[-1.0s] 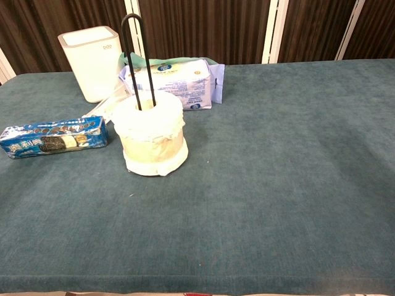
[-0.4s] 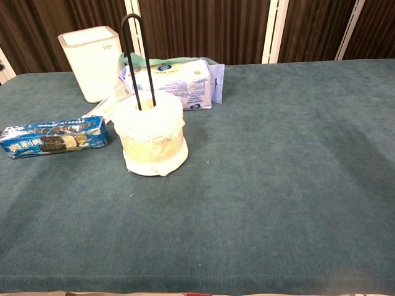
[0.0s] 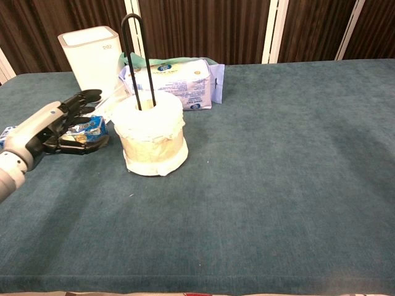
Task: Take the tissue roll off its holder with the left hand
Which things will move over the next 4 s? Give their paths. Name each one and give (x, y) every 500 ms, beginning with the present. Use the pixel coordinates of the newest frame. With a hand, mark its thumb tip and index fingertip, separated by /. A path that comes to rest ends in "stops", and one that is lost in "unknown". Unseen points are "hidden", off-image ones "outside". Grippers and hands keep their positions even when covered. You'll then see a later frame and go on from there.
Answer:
white tissue roll: (150, 133) (158, 130) (173, 133) (167, 113) (151, 51) hidden (35, 70) (49, 152) (57, 149)
black wire roll holder: (148, 102) (154, 101) (170, 103) (170, 99) (164, 89) stops
left robot hand: (108, 138)/(101, 92) (149, 142)/(146, 96) (166, 137)/(162, 97) (160, 112)/(150, 79) (141, 49)/(117, 16) outside (9, 70)/(9, 28) (29, 163)/(28, 108) (30, 146)/(36, 103)

